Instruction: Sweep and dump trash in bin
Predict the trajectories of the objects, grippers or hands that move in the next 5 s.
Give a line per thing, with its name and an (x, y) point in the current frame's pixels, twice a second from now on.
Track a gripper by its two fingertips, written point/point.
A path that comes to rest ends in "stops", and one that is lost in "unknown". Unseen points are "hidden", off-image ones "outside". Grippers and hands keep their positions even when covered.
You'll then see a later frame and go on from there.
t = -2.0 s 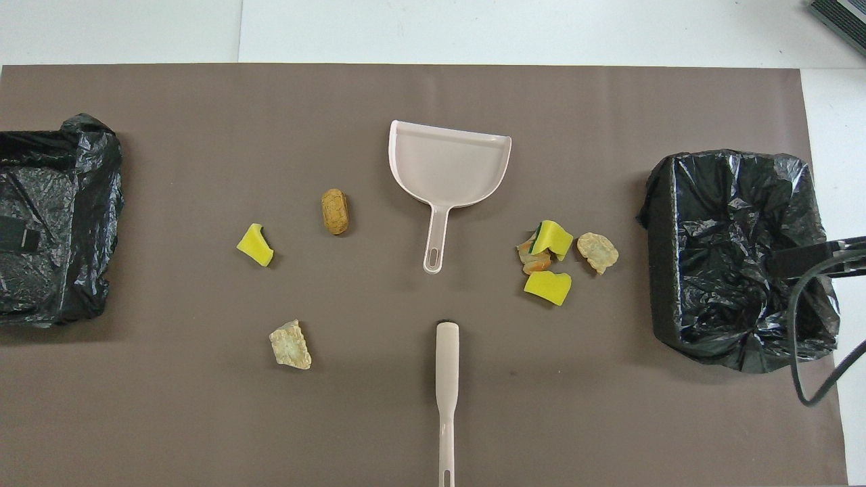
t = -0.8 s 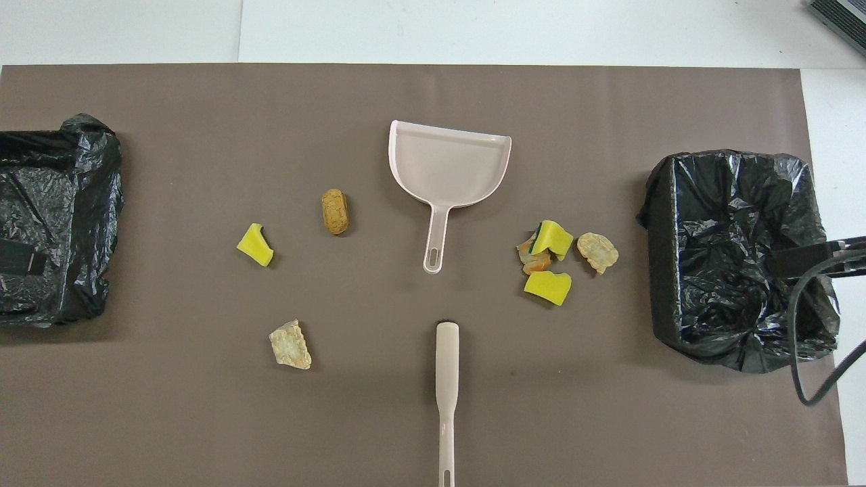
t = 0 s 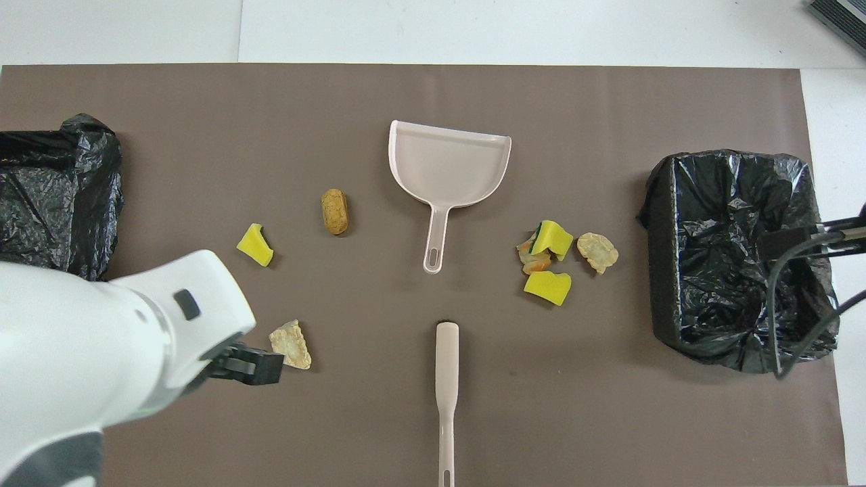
pale pink dustpan: (447, 177) (447, 177) (447, 177) (447, 177) (447, 177) (447, 177) (447, 177) (446, 177) (442, 178) (455, 146) (479, 166)
beige hand brush: (447, 403) (447, 403) (447, 403) (447, 403) (441, 404) (428, 406) (390, 404) (316, 349) (237, 277) (194, 248) (196, 238)
robot's left gripper: (268, 361)/(190, 345) (401, 418)/(336, 405) (469, 440)/(414, 433) (467, 443)/(415, 438) (458, 445)/(423, 441) (446, 443)/(431, 442) (396, 449)/(381, 448) (320, 386)/(304, 386) (233, 308)/(217, 305) (178, 279)/(164, 274) (181, 268)/(167, 262)
robot's right gripper: (840, 237)/(762, 246) (698, 190)/(636, 199) (571, 202)/(518, 195) (523, 218)/(472, 205) (470, 235)/(421, 221) (461, 234)/(413, 221) (461, 239)/(420, 229) (453, 247)/(422, 240) (445, 248)/(428, 245) (490, 218)/(472, 222) (560, 223)/(546, 236)

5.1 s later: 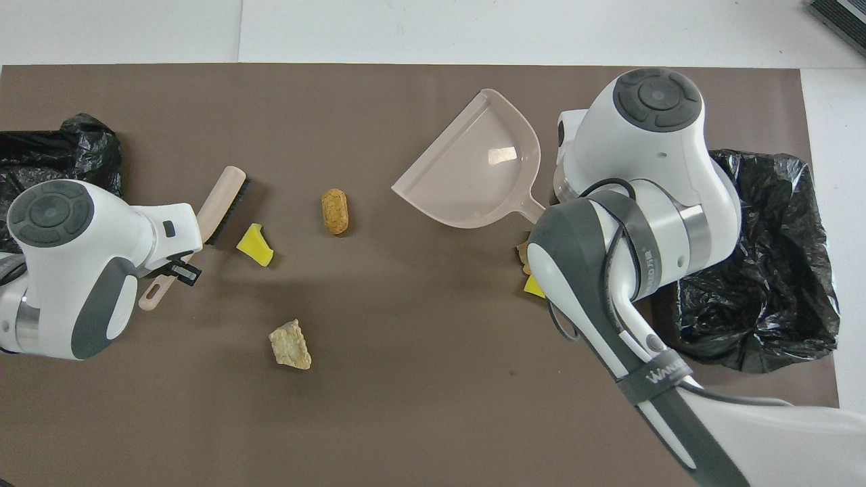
pale pink dustpan: (482, 169) (456, 232) (440, 265) (438, 268) (439, 268) (440, 269) (437, 275) stops
beige hand brush: (196, 237) (206, 260) (237, 299) (243, 322) (219, 376) (253, 386) (290, 366) (301, 339) (317, 328) (346, 322) (374, 317)
yellow sponge piece: (254, 245) (258, 249) (289, 285) (303, 293) (304, 294) (304, 294) (316, 286) (335, 271) (362, 267) (406, 272) (449, 277)
pale ridged bread chunk: (290, 345) (290, 345) (290, 345) (290, 345) (290, 345) (294, 341) (308, 327) (327, 309) (350, 304) (387, 304) (423, 304)
robot's left gripper: (181, 268)/(168, 262) (184, 290)/(172, 282) (219, 333)/(208, 324) (240, 353)/(227, 347) (211, 411)/(193, 412) (279, 432)/(264, 440) (317, 385)/(305, 392) (317, 363)/(303, 368) (326, 365)/(313, 365) (395, 383)/(381, 381) (386, 354)/(372, 353)
robot's right gripper: (561, 225)/(549, 239) (547, 237)/(543, 255) (520, 263)/(519, 280) (520, 266)/(519, 283) (524, 267)/(523, 284) (526, 269)/(524, 286) (520, 274)/(519, 291) (522, 282)/(520, 299) stops

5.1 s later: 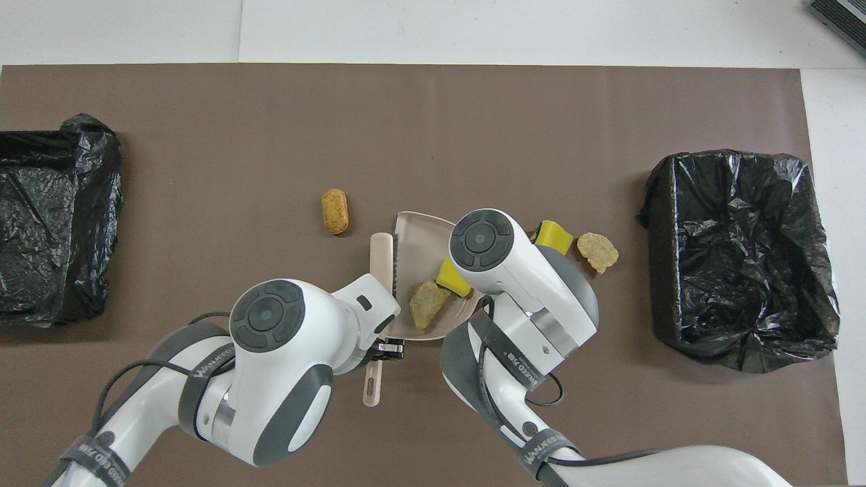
pale pink dustpan: (438, 281) (438, 279) (438, 279) (438, 279) (438, 279) (438, 279) (442, 275) (452, 265) (502, 229) (604, 189) (722, 203)
beige hand brush: (377, 317) (301, 237) (263, 205) (285, 232) (310, 279) (339, 304) (352, 303) (343, 292) (316, 323) (346, 416) (368, 437)
yellow sponge piece: (455, 277) (455, 280) (455, 280) (455, 280) (455, 280) (455, 280) (458, 277) (467, 270) (518, 234) (620, 198) (741, 208)
brown oval nugget: (334, 211) (334, 211) (334, 211) (334, 211) (367, 243) (398, 267) (415, 269) (422, 263) (468, 225) (566, 188) (687, 206)
pale ridged bread chunk: (428, 304) (424, 303) (424, 303) (424, 303) (424, 303) (424, 305) (429, 303) (439, 293) (485, 259) (584, 224) (707, 239)
robot's left gripper: (377, 347)/(363, 347) (304, 278)/(290, 277) (253, 242)/(240, 237) (270, 264)/(258, 257) (292, 316)/(281, 308) (330, 337)/(319, 330) (343, 337)/(331, 330) (336, 328)/(323, 322) (315, 357)/(300, 355) (349, 459)/(334, 459) outside
robot's right gripper: (524, 284)/(521, 301) (521, 293)/(516, 310) (522, 295)/(517, 312) (522, 295)/(517, 312) (522, 295)/(517, 312) (522, 295)/(517, 312) (522, 295)/(517, 312) (532, 287)/(526, 304) (592, 254)/(585, 271) (703, 218)/(697, 236) outside/(865, 228)

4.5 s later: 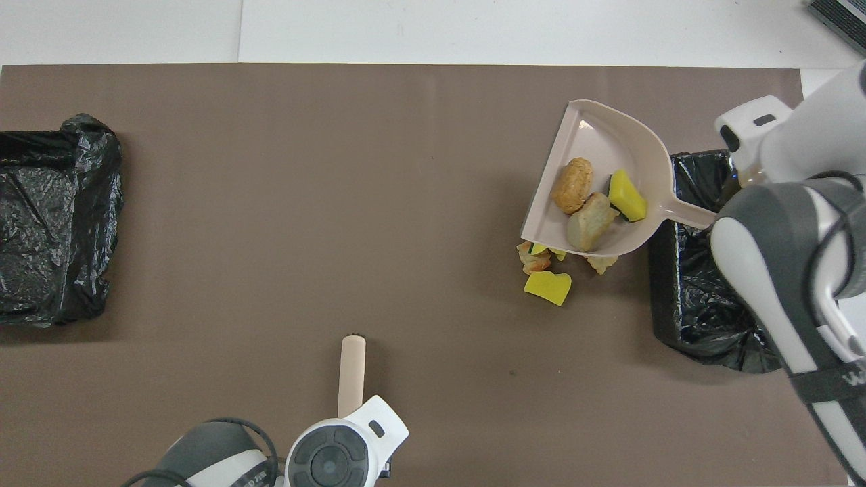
pale pink dustpan: (610, 187) (729, 205) (813, 222) (827, 238) (833, 240) (833, 241) (844, 238) (848, 232) (851, 225) (851, 222) (823, 212)
beige hand brush: (348, 422) (369, 438) (383, 448) (383, 443) (394, 438) stops
yellow sponge piece: (626, 196) (749, 209) (833, 222) (844, 231) (850, 232) (834, 233) (823, 229) (823, 221) (819, 216) (795, 216) (763, 211)
brown oval nugget: (572, 185) (694, 207) (780, 228) (793, 245) (799, 249) (778, 252) (758, 250) (764, 248) stops
pale ridged bread chunk: (590, 222) (715, 241) (803, 258) (822, 271) (832, 272) (819, 274) (821, 271) (801, 276) (775, 284) stops
robot's left gripper: (353, 463)/(337, 463) outside outside (390, 484)/(373, 484) (408, 438)/(355, 436) (325, 325)/(263, 317) (161, 272)/(83, 263) (42, 263)/outside outside (3, 249)/outside (37, 243)/outside
robot's right gripper: (713, 216)/(708, 234) outside outside outside outside outside outside outside outside outside outside

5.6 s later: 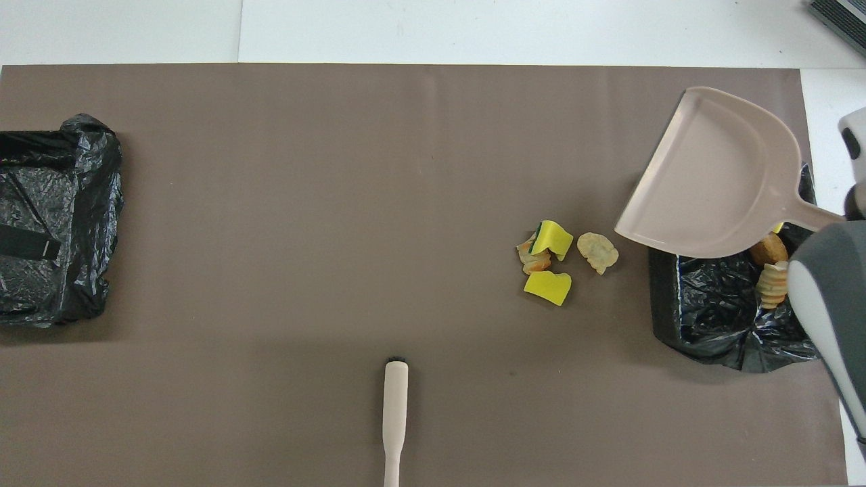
pale pink dustpan: (727, 180) (554, 166) (468, 180) (410, 194) (392, 204) (390, 212) stops
robot's left gripper: (49, 249)/outside (52, 249)/outside (50, 252)/outside (50, 251)/outside (49, 246)/outside (45, 247)/outside (45, 247)/outside (61, 237)/outside (257, 227)/(193, 215) (395, 245)/(343, 236) (406, 261)/(364, 257)
robot's right gripper: (841, 223)/(828, 243) (601, 247)/(583, 256) (480, 267)/(460, 267) (400, 272)/(382, 270) (388, 289)/(370, 287) (397, 290)/(373, 288) (448, 284)/(393, 278) (458, 360)/(398, 356) (444, 453)/(389, 443) (427, 486)/(375, 474) outside

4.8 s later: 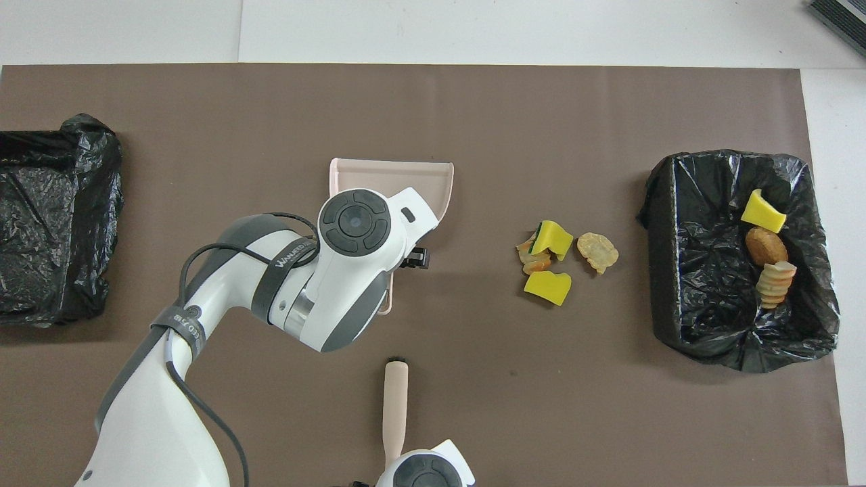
pale pink dustpan: (390, 214) (390, 212) (358, 194) (330, 186) (310, 193) (327, 232) (364, 262) (370, 283) (365, 291) stops
beige hand brush: (394, 438) (394, 438) (399, 436) (443, 387) (542, 309) (596, 278) (595, 284) (511, 318) (460, 333) (481, 306) (563, 283)
yellow and green sponge piece: (552, 239) (552, 239) (552, 239) (552, 239) (552, 239) (552, 239) (545, 242) (481, 268) (424, 294) (395, 296) (396, 296)
yellow sponge piece: (548, 287) (548, 287) (548, 287) (548, 287) hidden hidden (542, 290) (486, 317) (441, 336) (428, 324) (428, 310)
small orange-brown bread scrap: (533, 256) (533, 256) (533, 256) (533, 256) (533, 256) (533, 256) (527, 259) (470, 290) (421, 317) (400, 317) (401, 319)
robot's left gripper: (409, 260)/(359, 253) (394, 257)/(374, 256) (373, 240)/(356, 239) (315, 234)/(298, 229) (266, 229)/(255, 216) (271, 254)/(265, 238) (312, 281)/(309, 264) (314, 301)/(312, 284) stops
robot's right gripper: outside outside outside (432, 453)/(417, 449) (558, 361)/(541, 362) (621, 325)/(605, 327) (625, 327)/(610, 329) (526, 369)/(511, 371) (464, 394)/(450, 395) (497, 371)/(481, 372) (628, 326)/(612, 330)

